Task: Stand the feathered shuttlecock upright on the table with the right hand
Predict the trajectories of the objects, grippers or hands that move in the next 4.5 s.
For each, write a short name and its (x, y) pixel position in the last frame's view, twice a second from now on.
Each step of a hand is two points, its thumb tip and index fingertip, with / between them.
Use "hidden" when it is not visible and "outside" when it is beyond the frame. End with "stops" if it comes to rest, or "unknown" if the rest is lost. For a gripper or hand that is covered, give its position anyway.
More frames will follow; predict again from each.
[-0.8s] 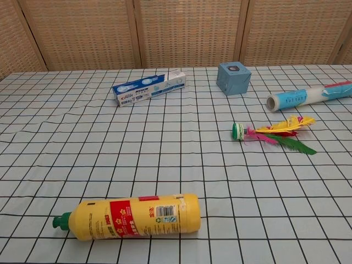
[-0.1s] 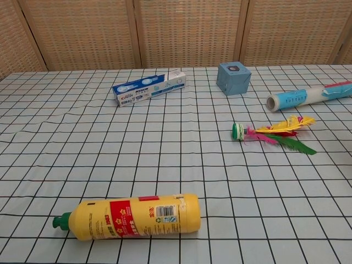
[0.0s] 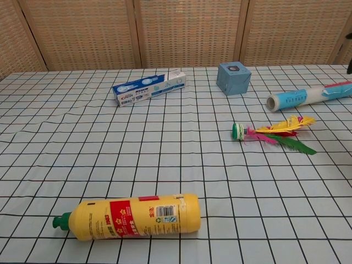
colorful feathered shuttlecock: (274, 134) (274, 134) (274, 134) (273, 133) (272, 126) (266, 116) (255, 104) (227, 107) (221, 105) (221, 105)
right five-fingered robot hand: (348, 73)/(347, 37) (324, 105)/(317, 81) (304, 131)/(293, 117) (301, 128)/(295, 121) (297, 119)/(295, 114) (287, 103)/(287, 100) (262, 84)/(262, 81) (232, 86)/(230, 83) (232, 84)/(179, 31) (325, 68)/(345, 1)

